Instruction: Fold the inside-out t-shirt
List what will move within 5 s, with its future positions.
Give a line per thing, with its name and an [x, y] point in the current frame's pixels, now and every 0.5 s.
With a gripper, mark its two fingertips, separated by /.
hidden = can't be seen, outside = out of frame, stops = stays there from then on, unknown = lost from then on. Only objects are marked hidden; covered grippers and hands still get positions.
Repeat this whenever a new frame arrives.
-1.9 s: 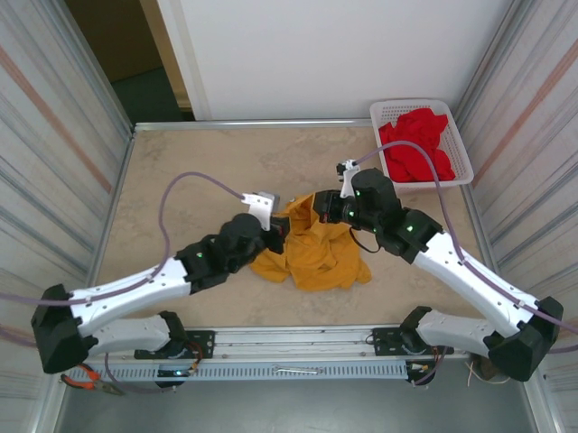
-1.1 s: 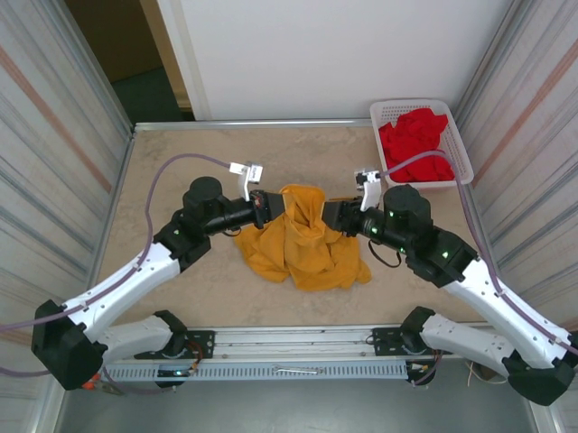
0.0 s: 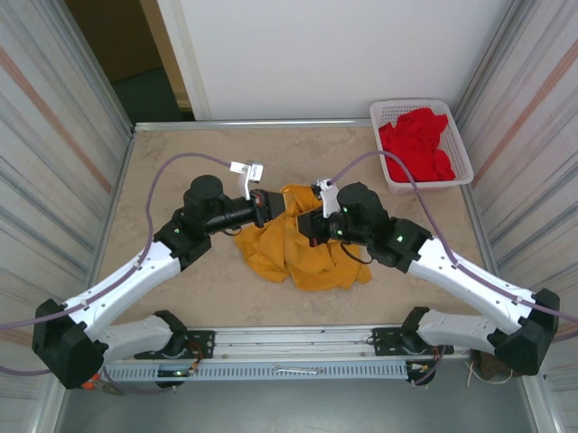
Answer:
orange t-shirt: [303, 242] [303, 241] [303, 247] [303, 248] [303, 248] [297, 214] [289, 171] [298, 211] [314, 242] stops
robot's left gripper: [292, 198]/[292, 199] [291, 198]/[292, 199] [272, 190]/[289, 194] [220, 245]/[246, 236] [224, 256]/[246, 249] [236, 185]/[236, 185] [185, 114]/[185, 114] [190, 150]/[201, 141] [232, 223]/[249, 215] [257, 286]/[278, 273] [279, 277]/[286, 271]
robot's right gripper: [296, 219]/[296, 219] [308, 211]/[308, 211] [318, 191]/[318, 191] [303, 255]/[323, 250] [302, 258]/[309, 257] [356, 169]/[357, 169] [396, 137]/[396, 137] [367, 134]/[367, 134] [338, 157]/[354, 162] [350, 227]/[369, 234] [342, 238]/[360, 245]

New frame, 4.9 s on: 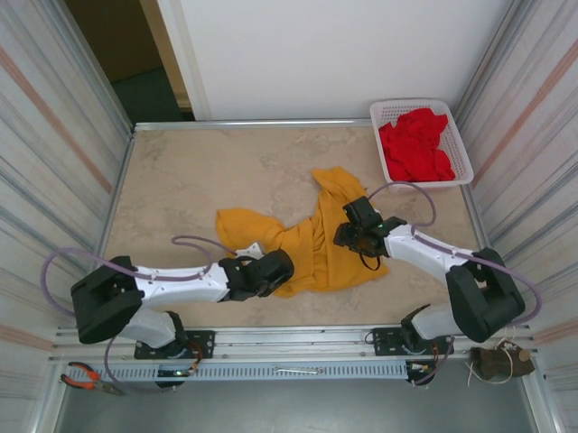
orange t-shirt: [312, 241] [311, 237] [302, 238] [302, 238] [300, 238] [280, 228] [280, 227] [284, 201] [288, 170] [291, 157] [290, 193]
robot's left gripper: [275, 279]/[287, 269] [249, 223]/[250, 223] [211, 191]/[223, 178] [218, 252]/[235, 242] [228, 232]/[229, 232] [198, 143]/[213, 132] [197, 235]/[218, 220] [203, 255]/[216, 245] [186, 133]/[187, 132] [174, 125]/[174, 125] [195, 156]/[195, 155]
robot's right gripper: [341, 237]/[360, 244] [354, 242]/[371, 252] [353, 243]/[369, 253] [349, 239]/[365, 248] [354, 248]/[370, 257] [362, 248]/[378, 259] [352, 238]/[372, 247] [340, 256]/[352, 259] [389, 142]/[389, 143] [411, 141]/[411, 141] [385, 139]/[394, 148]

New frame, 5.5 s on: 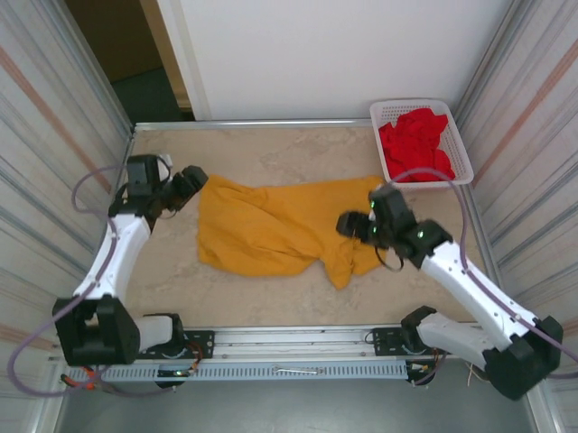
orange t-shirt: [289, 226] [289, 226] [289, 226] [296, 230] [312, 242] [314, 244] [314, 244] [314, 244] [304, 204] [285, 159] [279, 193]
robot's left gripper: [192, 191]/[206, 178] [194, 223]/[208, 209] [194, 223]/[208, 208] [192, 218]/[206, 203] [209, 243]/[225, 231] [227, 255]/[244, 248] [233, 253]/[246, 248] [243, 255]/[246, 253] [202, 142]/[202, 142] [149, 75]/[149, 75] [162, 107]/[162, 107]
robot's right gripper: [342, 224]/[363, 230] [333, 281]/[354, 280] [333, 282]/[340, 281] [351, 230]/[351, 230] [396, 266]/[396, 266] [393, 267]/[394, 267] [394, 267]/[394, 267] [394, 267]/[394, 267] [398, 180]/[399, 180] [426, 99]/[426, 99] [396, 150]/[396, 150]

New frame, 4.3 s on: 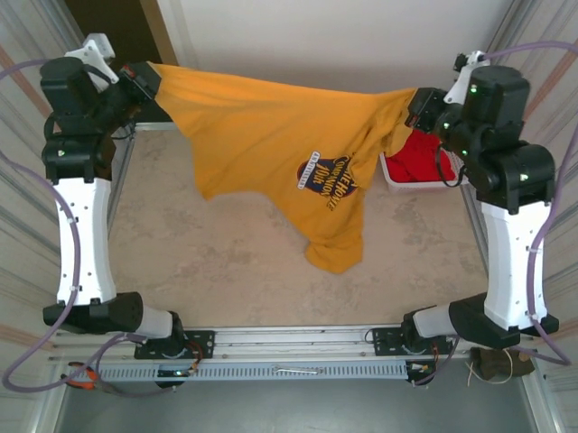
orange t-shirt: [287, 148] [281, 182] [281, 215] [285, 237] [285, 231] [285, 205] [285, 180] [284, 146] [295, 155] [282, 158] [293, 137]
robot's left gripper: [156, 70]/[156, 70] [143, 72]/[143, 71] [197, 197]/[197, 197] [199, 220]/[200, 220] [199, 219]/[199, 218] [199, 218]/[199, 218] [196, 211]/[196, 211] [135, 77]/[136, 77] [107, 61]/[108, 61] [173, 84]/[173, 84] [139, 39]/[139, 39]
robot's right gripper: [419, 96]/[419, 96] [431, 107]/[431, 107] [331, 224]/[332, 224] [323, 227]/[338, 229] [350, 241]/[366, 246] [342, 242]/[353, 246] [350, 219]/[351, 219] [450, 79]/[450, 79] [498, 64]/[498, 64] [405, 80]/[405, 80] [444, 61]/[444, 61]

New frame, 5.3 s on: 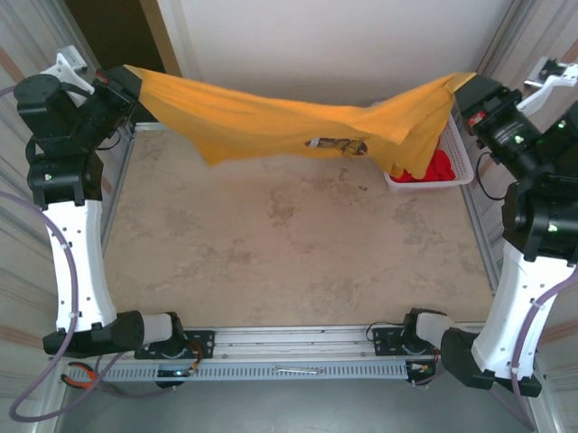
orange t-shirt: [303, 124] [286, 178] [279, 151] [288, 111] [290, 185] [289, 198] [288, 202] [286, 205] stops
robot's left gripper: [137, 73]/[138, 72] [163, 82]/[164, 82] [178, 47]/[178, 46] [172, 90]/[172, 90] [191, 230]/[191, 230] [186, 253]/[186, 252] [181, 256]/[182, 255] [173, 259]/[174, 258] [156, 250]/[169, 230] [202, 242]/[218, 226] [198, 256]/[213, 238]
robot's right gripper: [460, 79]/[460, 79] [417, 89]/[417, 89] [389, 30]/[389, 30] [399, 120]/[399, 120] [375, 265]/[375, 265] [384, 279]/[384, 279] [390, 275]/[390, 275] [387, 277]/[395, 289] [383, 234]/[401, 248] [344, 214]/[364, 216] [358, 213]/[367, 213]

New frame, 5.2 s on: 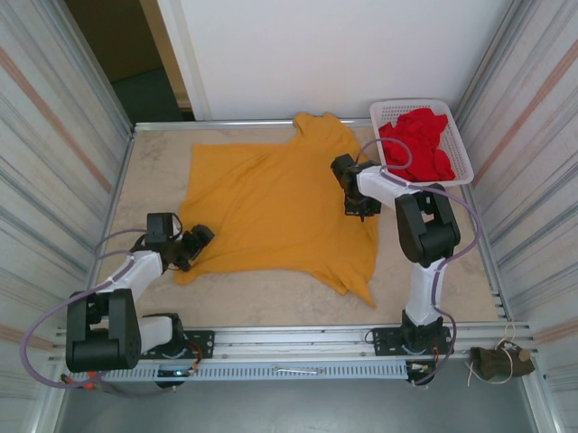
robot's left gripper: [197, 255]/[212, 238] [196, 255]/[210, 237] [196, 255]/[210, 237] [196, 255]/[210, 237] [193, 257]/[207, 239] [174, 240]/[189, 221] [182, 283]/[195, 260] [183, 290]/[193, 268] [185, 280]/[185, 279] [171, 254]/[171, 254] [175, 258]/[175, 257]
robot's right gripper: [367, 212]/[367, 212] [380, 208]/[389, 210] [349, 204]/[365, 204] [373, 206]/[373, 206] [380, 209]/[395, 212] [349, 217]/[375, 222] [357, 287]/[385, 293] [353, 297]/[378, 302] [365, 299]/[366, 299] [366, 271]/[366, 271] [371, 267]/[371, 267]

